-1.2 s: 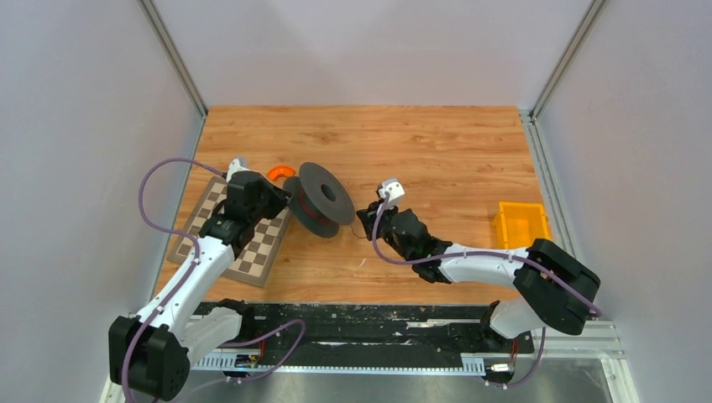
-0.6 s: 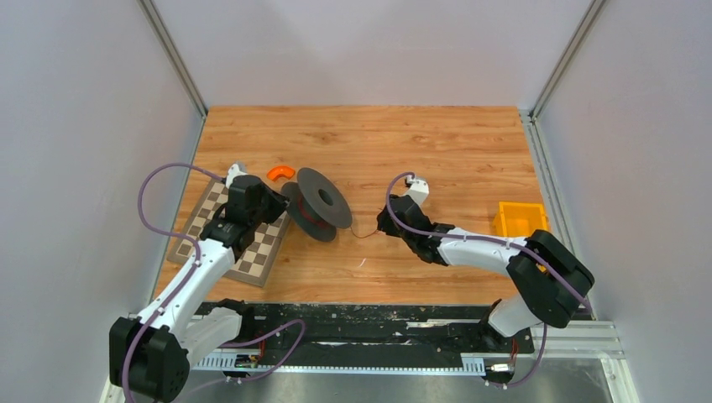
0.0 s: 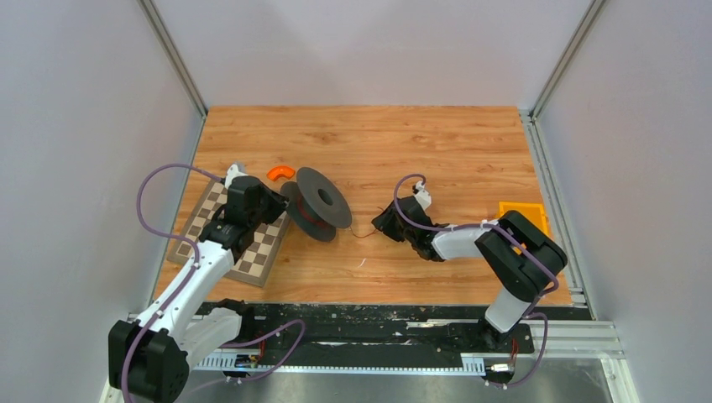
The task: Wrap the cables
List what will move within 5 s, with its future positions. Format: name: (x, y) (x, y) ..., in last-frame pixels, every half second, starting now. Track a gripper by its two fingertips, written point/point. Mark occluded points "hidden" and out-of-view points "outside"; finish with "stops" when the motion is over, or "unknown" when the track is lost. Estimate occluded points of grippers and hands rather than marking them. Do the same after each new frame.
thin red cable: (327, 218) (329, 217) (325, 217) (310, 216) (311, 217) (313, 218) (315, 217) (314, 218) (312, 218) (309, 216) (307, 213)
robot's right gripper: (374, 221)/(380, 225) (378, 221)/(378, 221) (345, 214)/(346, 214) (327, 219)/(328, 218) (327, 219)/(328, 218) (341, 214)/(342, 213) (346, 214)/(346, 214) (326, 223)/(326, 222) (319, 224)/(320, 224) stops

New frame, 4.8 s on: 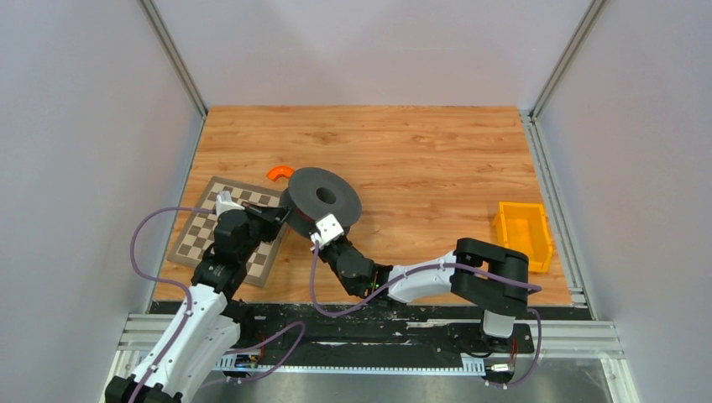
dark grey spool: (322, 203) (319, 203) (319, 203) (318, 202) (320, 200) (333, 198) (352, 184) (368, 177) (366, 188) stops
robot's left gripper: (289, 207)/(289, 207) (288, 206)/(288, 206) (289, 206)/(289, 206) (288, 206)/(288, 206) (289, 204)/(289, 204) (297, 201)/(297, 201) (324, 182)/(324, 182) (343, 176)/(343, 176) (338, 199)/(339, 196) (324, 207)/(332, 195) (291, 191)/(311, 178)
robot's right gripper: (317, 224)/(318, 224) (315, 225)/(316, 225) (313, 226)/(314, 225) (310, 228)/(314, 225) (315, 231)/(321, 226) (318, 242)/(324, 234) (355, 241)/(366, 224) (370, 232)/(401, 208) (376, 224)/(410, 208) (383, 227)/(418, 219) (385, 224)/(419, 222)

